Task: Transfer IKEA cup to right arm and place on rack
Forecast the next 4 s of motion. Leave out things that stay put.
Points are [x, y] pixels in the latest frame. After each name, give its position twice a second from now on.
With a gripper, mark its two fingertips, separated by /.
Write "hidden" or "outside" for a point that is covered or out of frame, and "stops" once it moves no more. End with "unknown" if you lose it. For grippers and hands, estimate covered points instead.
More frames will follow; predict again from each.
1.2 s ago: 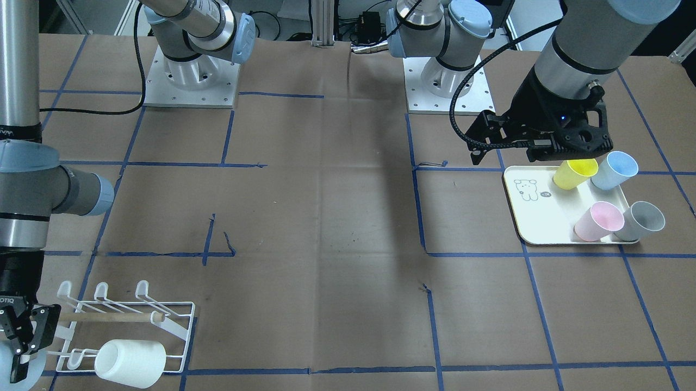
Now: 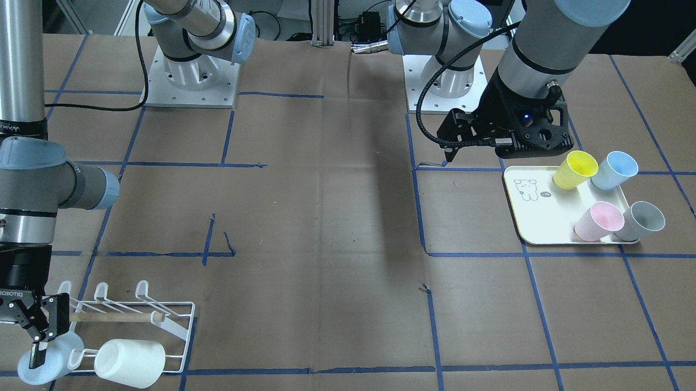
robot's left gripper: [500, 155]/[450, 158] [501, 154]/[451, 159] [501, 156]/[451, 162] [503, 158]/[452, 163] [499, 172]/[450, 177] stops
robot's right gripper: [32, 366]/outside [15, 361]/outside [35, 313]/outside [119, 238]/[66, 239] [187, 165]/[135, 171] [211, 138]/[157, 139] [222, 135]/[169, 135] stops

